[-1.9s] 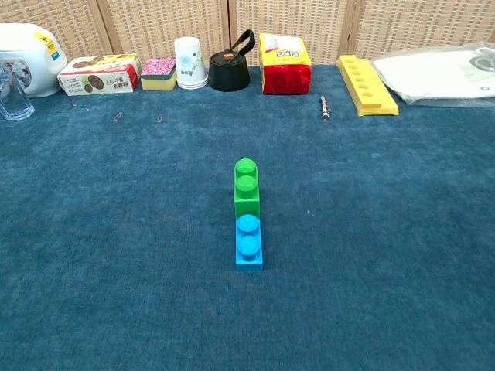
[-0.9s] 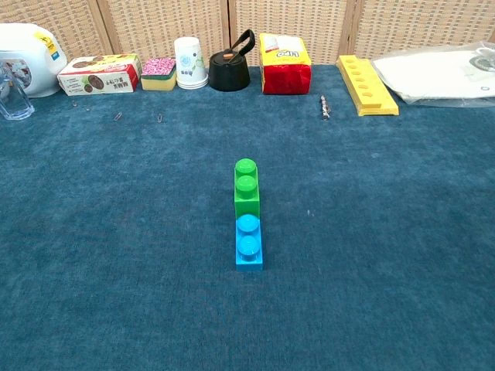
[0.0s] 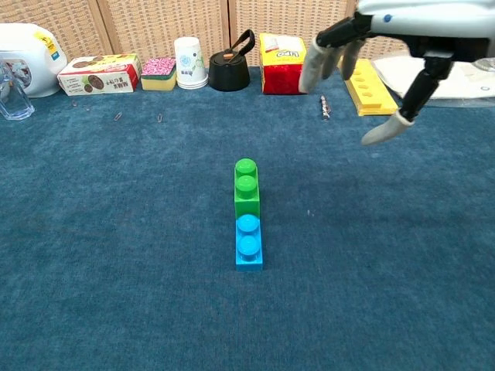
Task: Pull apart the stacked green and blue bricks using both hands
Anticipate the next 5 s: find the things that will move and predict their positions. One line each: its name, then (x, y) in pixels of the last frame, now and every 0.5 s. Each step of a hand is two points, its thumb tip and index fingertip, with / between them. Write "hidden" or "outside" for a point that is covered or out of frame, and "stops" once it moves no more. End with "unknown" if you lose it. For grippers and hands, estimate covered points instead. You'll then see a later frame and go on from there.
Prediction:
green two-stud brick: (247, 189) (247, 189) (247, 189) (247, 189) (247, 189) (244, 190) (242, 180) (271, 137) (342, 94) (374, 54) (370, 15)
blue four-stud brick: (248, 230) (248, 230) (248, 230) (248, 230) (248, 230) (237, 229) (223, 216) (235, 160) (292, 90) (331, 36) (328, 4)
left robot hand: outside outside outside outside outside outside outside outside outside (80, 98)/(106, 41) (142, 49)/(152, 18)
right robot hand: (364, 141)/(304, 90) (307, 170)/(246, 137) (286, 182)/(227, 159) (278, 189)/(218, 171) (272, 200)/(215, 189) (261, 206)/(226, 187) (251, 200)/(232, 174) (271, 159)/(261, 123) (326, 109)/(330, 68) (355, 53)/(367, 15) (354, 0)/(371, 0)

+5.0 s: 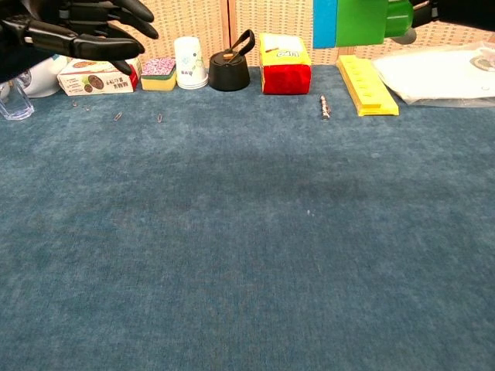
green two-stud brick: (370, 15) (359, 14) (350, 17) (345, 19) (343, 20) (342, 18) (348, 15) (368, 29) (384, 104) (396, 169) (390, 190)
blue four-stud brick: (328, 4) (317, 3) (307, 4) (302, 5) (299, 4) (294, 4) (282, 2) (237, 8) (146, 49) (57, 104) (82, 120)
left robot hand: (142, 49)/(152, 18) (201, 27)/(217, 15) (250, 14)/(271, 12) (273, 16)/(295, 12) (295, 2)/(308, 0) (295, 2)/(305, 0) (277, 0)/(289, 0) (227, 8)/(243, 5) (123, 45)/(153, 29) (35, 95)/(72, 66) (65, 111)/(96, 80)
right robot hand: (354, 0)/(371, 0) (341, 0)/(359, 0) (332, 0)/(349, 0) (328, 0)/(345, 0) (326, 0)/(343, 0) (326, 0)/(342, 0) (331, 0)/(348, 0) (352, 19)/(367, 15) (378, 113)/(379, 89) (398, 189)/(387, 155) (423, 176)/(388, 136)

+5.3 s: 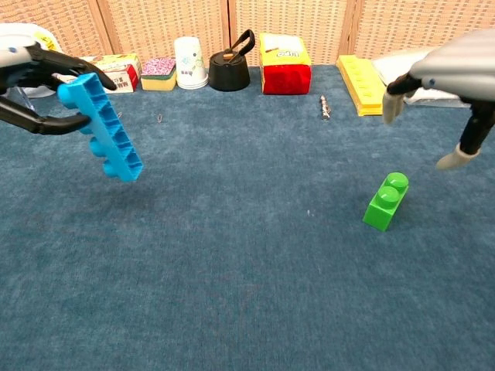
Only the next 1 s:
blue four-stud brick: (101, 128) (143, 154) (130, 164)
left robot hand: (88, 119)/(115, 87) (138, 146)/(165, 59) (53, 113)/(71, 15)
right robot hand: (439, 166)/(388, 122) (445, 130)/(400, 78) (465, 107)/(431, 57)

